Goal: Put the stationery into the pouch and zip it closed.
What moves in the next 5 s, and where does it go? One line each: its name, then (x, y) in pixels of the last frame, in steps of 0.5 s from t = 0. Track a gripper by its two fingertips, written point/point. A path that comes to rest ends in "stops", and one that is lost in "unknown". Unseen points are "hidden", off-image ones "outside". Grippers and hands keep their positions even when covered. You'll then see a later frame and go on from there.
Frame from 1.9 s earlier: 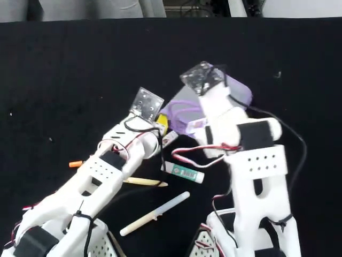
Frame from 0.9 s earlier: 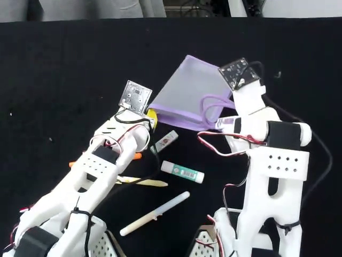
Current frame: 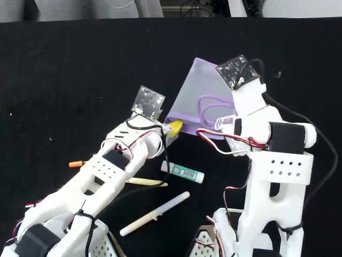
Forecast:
purple mesh zipper pouch: (209, 101) (215, 96) (218, 97) (227, 107) (228, 106) (230, 108) (231, 111) (228, 106) (192, 92) (154, 83) (122, 80)
left gripper: (182, 122)/(162, 110) (185, 118)/(174, 108) (185, 116)/(176, 109) (191, 114)/(176, 106) (196, 115)/(175, 105) (197, 114)/(178, 102) (197, 117)/(179, 101) (191, 110)/(185, 100) (163, 92)/(158, 83) (124, 85)/(116, 77) (91, 76)/(84, 71)
right gripper: (242, 118)/(247, 117) (242, 118)/(247, 117) (243, 118)/(248, 117) (247, 122)/(252, 120) (249, 120)/(255, 119) (250, 120)/(255, 118) (248, 134)/(254, 132) (247, 134)/(255, 132) (234, 135)/(262, 123) (224, 136)/(265, 116) (216, 136)/(254, 113)

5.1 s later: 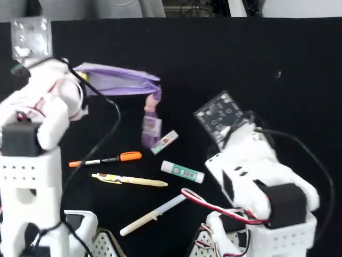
purple mesh zipper pouch: (116, 80) (69, 83) (29, 95) (20, 99) (20, 98) (20, 98) (24, 94) (35, 89) (91, 75) (115, 84) (126, 90)
yellow pen: (130, 180) (130, 180) (130, 180) hidden hidden (133, 175) (135, 176) (145, 138) (165, 86) (170, 47) (172, 27)
left gripper: (84, 74)/(79, 70) (34, 79)/(30, 73) (2, 86)/(0, 80) outside outside outside outside (9, 79)/(4, 74) (61, 72)/(57, 67) (86, 81)/(82, 76) (98, 88)/(95, 82)
right gripper: (215, 136)/(251, 112) (166, 152)/(188, 123) (126, 170)/(134, 141) (113, 180)/(117, 156) (117, 177)/(120, 159) (120, 175)/(123, 163) (123, 176)/(125, 169) (131, 133)/(134, 128) (155, 80)/(162, 75) (164, 49)/(173, 46) (164, 36)/(178, 34)

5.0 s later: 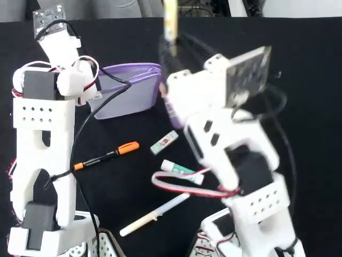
purple mesh zipper pouch: (126, 90) (127, 90) (127, 90) (127, 90) (126, 90) (123, 90) (107, 86) (83, 83) (52, 84) (28, 84) (28, 84)
yellow pen: (172, 27) (146, 44) (140, 49) (129, 55) (138, 69) (132, 74) (101, 93) (68, 108) (36, 110) (11, 112) (11, 112)
orange and black marker: (105, 157) (105, 157) (105, 157) (105, 157) (105, 157) (105, 157) (105, 157) (105, 157) (105, 157) (106, 155) (111, 149)
left gripper: (98, 88)/(95, 82) (99, 89)/(96, 83) (99, 90)/(96, 84) (99, 90)/(95, 85) (96, 89)/(93, 84) (93, 89)/(89, 84) (73, 86)/(70, 80) (59, 84)/(56, 78) outside outside outside
right gripper: (164, 36)/(178, 34) (138, 52)/(152, 49) (131, 54)/(146, 50) (123, 60)/(135, 58) (120, 66)/(149, 50) (115, 56)/(150, 37) (118, 53)/(154, 34) (116, 73)/(147, 52) (107, 122)/(122, 96) (100, 161)/(102, 132) (104, 153)/(105, 133)

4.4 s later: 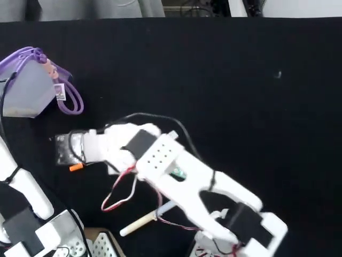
purple mesh zipper pouch: (28, 84) (28, 84) (28, 84) (32, 82) (90, 89) (117, 96) (121, 96) (122, 96) (122, 96) (83, 88) (76, 87)
yellow pen: (11, 112) (11, 112) (11, 112) (13, 109) (81, 108) (111, 112) (115, 113) (116, 113) (116, 113) (85, 105) (79, 104)
orange and black marker: (105, 157) (110, 150) (115, 143) (125, 116) (135, 59) (130, 64) (120, 68) (109, 68) (118, 108) (86, 102) (79, 101)
left gripper: outside outside outside outside (59, 88)/(55, 83) (88, 93)/(84, 88) (92, 95)/(88, 89) (93, 95)/(89, 89) (94, 95)/(90, 89) (52, 86)/(48, 80) (44, 86)/(40, 80)
right gripper: (99, 162)/(102, 132) (103, 155)/(104, 133) (107, 147)/(107, 134) (113, 119)/(114, 112) (131, 64)/(139, 55) (126, 67)/(136, 60) (114, 70)/(124, 63) (103, 70)/(112, 64) (102, 73)/(133, 51) (134, 64)/(173, 37) (132, 168)/(142, 129)

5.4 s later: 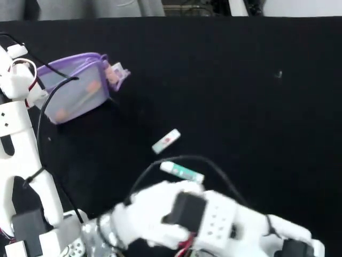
purple mesh zipper pouch: (74, 87) (71, 87) (66, 86) (62, 85) (60, 84) (60, 84) (59, 84) (44, 81) (13, 80) (5, 81) (5, 81)
yellow pen: (78, 104) (77, 104) (74, 103) (72, 102) (70, 101) (69, 100) (68, 100) (53, 97) (22, 90) (8, 87) (7, 87)
orange and black marker: (78, 101) (76, 100) (74, 100) (71, 99) (70, 98) (68, 98) (68, 97) (52, 94) (19, 88) (4, 88) (4, 88)
cream and pale blue pen: hidden (153, 213) (153, 213) (159, 216) hidden hidden hidden (162, 218) stops
left gripper: (42, 86)/(38, 80) (38, 86)/(35, 80) (32, 85)/(29, 80) (27, 85)/(23, 80) (25, 85)/(21, 80) (24, 85)/(21, 79) (24, 85)/(20, 79) (10, 84)/(8, 79) outside outside outside
right gripper: (137, 223)/(131, 197) (151, 223)/(141, 203) (157, 224)/(146, 208) (156, 225)/(150, 215) (155, 224)/(150, 216) (154, 222)/(147, 212) (154, 224)/(146, 211) (157, 227)/(147, 215) (158, 229)/(149, 217) (157, 228)/(151, 220) (156, 226)/(151, 221)

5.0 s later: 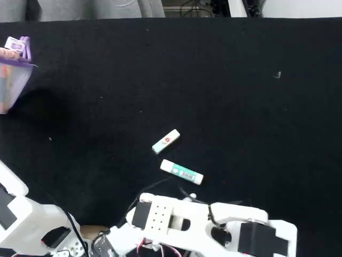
purple mesh zipper pouch: (5, 81) (5, 81) (8, 79) (41, 80) (74, 82) (105, 86) (120, 94) (120, 97) (121, 97) (121, 97) (107, 94)
yellow pen: (7, 87) (7, 87) (10, 87) (41, 92) (73, 97) (102, 104) (115, 111) (116, 114) (116, 114) (116, 114) (106, 110)
orange and black marker: (4, 88) (3, 88) (7, 87) (40, 90) (72, 93) (102, 98) (116, 107) (118, 109) (118, 109) (118, 109) (106, 105)
cream and pale blue pen: (162, 217) (162, 217) (162, 213) (161, 157) (160, 102) (161, 55) (167, 47) (153, 61) (129, 73) (119, 96) (108, 107)
left gripper: outside outside outside outside outside (72, 83)/(68, 78) (88, 92)/(84, 86) (89, 94)/(85, 88) (90, 94)/(86, 89) (90, 94)/(86, 89) (75, 91)/(71, 86)
right gripper: (156, 226)/(151, 221) (156, 226)/(151, 221) (152, 224)/(148, 218) (152, 165)/(152, 158) (151, 105)/(157, 97) (153, 54)/(163, 45) (158, 43)/(176, 35) (152, 57)/(173, 54) (126, 69)/(142, 64) (119, 69)/(141, 55) (127, 71)/(156, 50)

